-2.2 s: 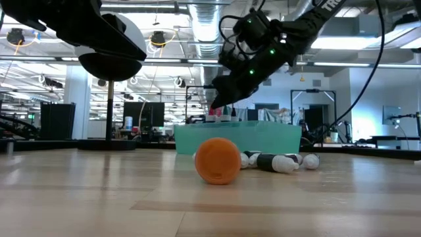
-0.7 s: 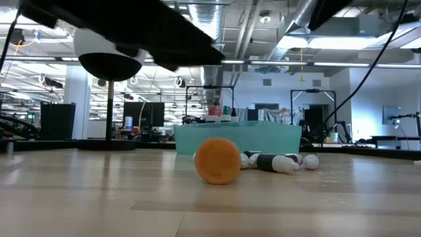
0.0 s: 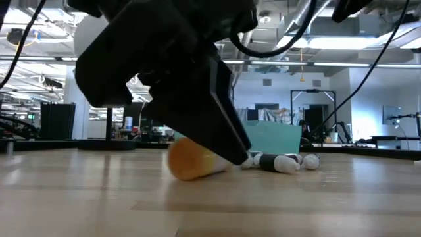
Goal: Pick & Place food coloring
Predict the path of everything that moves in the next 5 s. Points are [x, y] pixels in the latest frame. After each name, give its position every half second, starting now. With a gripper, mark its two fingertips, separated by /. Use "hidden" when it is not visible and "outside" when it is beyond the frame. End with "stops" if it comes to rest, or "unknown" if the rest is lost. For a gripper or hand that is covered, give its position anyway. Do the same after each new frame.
large yellow food coloring bottle: [199, 158] [195, 157] [193, 157] [182, 155] [183, 154] [186, 154] [193, 155] [203, 156] [212, 156] stops
robot's left gripper: [248, 149]/[243, 160] [226, 121]/[222, 135] [211, 134]/[218, 137] [188, 140]/[194, 151] [190, 142]/[180, 157] [154, 151]/[136, 161] [162, 153]/[145, 162] [169, 145]/[155, 154] [180, 144]/[167, 152] [185, 141]/[165, 153] [239, 132]/[218, 139]
robot's right gripper: [350, 13]/[338, 21] [345, 15]/[334, 22] [344, 13]/[333, 21] [340, 17]/[330, 24] [335, 18]/[326, 25] [335, 18]/[326, 25] [335, 18]/[326, 25] [335, 19]/[325, 25] [337, 26]/[327, 32] stops

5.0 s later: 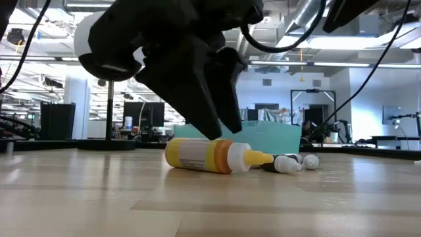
large yellow food coloring bottle: [212, 156] [199, 156] [188, 155] [188, 154] [187, 154] [185, 153] [170, 152] [155, 152] stops
robot's left gripper: [239, 132]/[218, 139] [248, 161]/[229, 175] [224, 158]/[204, 171] [208, 163]/[197, 172] [187, 165]/[178, 174] [180, 167]/[172, 174] [160, 168]/[150, 174] [144, 166]/[131, 173] [151, 158]/[133, 168] [191, 129]/[175, 131] [206, 149]/[192, 152]

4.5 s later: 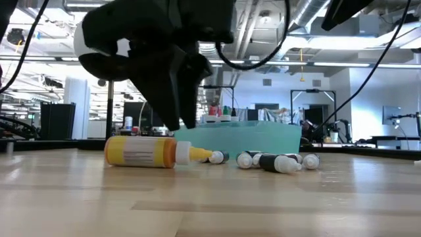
large yellow food coloring bottle: [153, 152] [152, 152] [152, 152] [151, 152] [150, 152] [145, 151] [128, 149] [126, 150] [127, 150] [130, 150] [138, 145]
robot's left gripper: [191, 129]/[175, 131] [206, 149]/[192, 152] [198, 158]/[184, 161] [175, 160]/[161, 164] [188, 159]/[174, 162] [187, 159]/[180, 161] [165, 160]/[156, 162] [164, 160]/[150, 163] [162, 160]/[151, 162] [160, 160]/[152, 162] [167, 157]/[159, 159]

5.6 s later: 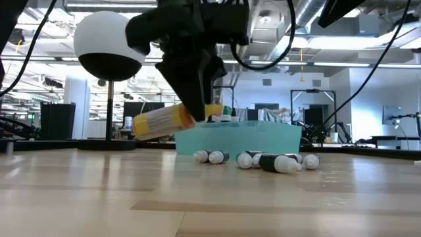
large yellow food coloring bottle: [172, 120] [195, 69] [205, 36] [198, 39] [190, 53] [188, 74] [198, 96] [199, 110] [198, 114] [197, 116] [202, 120]
robot's left gripper: [205, 120]/[199, 120] [229, 60]/[226, 58] [233, 16]/[232, 12] [220, 26]/[219, 23] [193, 26]/[195, 22] [192, 55]/[196, 53] [203, 80]/[209, 78] [201, 93]/[207, 92] [200, 98]/[206, 97] [200, 100]/[206, 98] [202, 103]/[208, 102]
robot's right gripper: [333, 19]/[323, 26] [337, 18]/[326, 25] [360, 5]/[344, 15] [362, 9]/[346, 17] [356, 8]/[342, 15] [343, 11]/[331, 17] stops

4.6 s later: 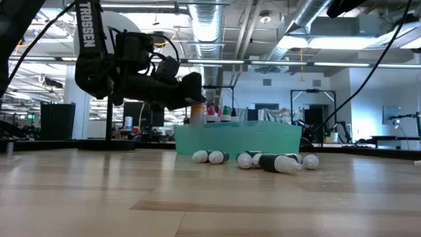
large yellow food coloring bottle: [197, 117] [204, 121] [203, 124] [201, 127] [199, 129] stops
robot's left gripper: [199, 101]/[205, 99] [206, 105]/[212, 103] [204, 110]/[211, 110] [204, 110]/[211, 110] [202, 112]/[211, 112] [206, 101]/[215, 101] [197, 69]/[206, 72] [166, 61]/[167, 65] [137, 52]/[130, 50] [143, 44]/[139, 39] [125, 76]/[105, 70]
robot's right gripper: [343, 11]/[332, 17] [343, 11]/[332, 17] [344, 10]/[332, 16] [343, 11]/[331, 17] [343, 11]/[331, 17] [343, 11]/[331, 17] [323, 23]/[316, 27] [312, 43]/[306, 45] [291, 54]/[290, 56] [315, 45]/[315, 44] [384, 13]/[377, 18]

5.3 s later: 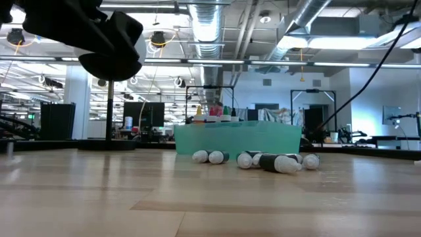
small white-capped bottle: [420, 163] [420, 163] [420, 163] [420, 163] [420, 163] [412, 158] [392, 147] [321, 114] hidden hidden hidden
robot's left gripper: [137, 60]/[113, 53] [146, 59]/[126, 51] [147, 57]/[127, 49] [146, 60]/[126, 52] [145, 61]/[125, 54] [145, 62]/[125, 55] [143, 66]/[124, 60] [146, 68]/[129, 63] [147, 68]/[131, 64] [151, 68]/[137, 65] [162, 66]/[155, 59]
robot's right gripper: outside outside outside outside outside outside [411, 159]/[409, 159] [319, 118]/[318, 119] [255, 95]/[257, 96] [249, 107]/[252, 109] [245, 100]/[249, 103]

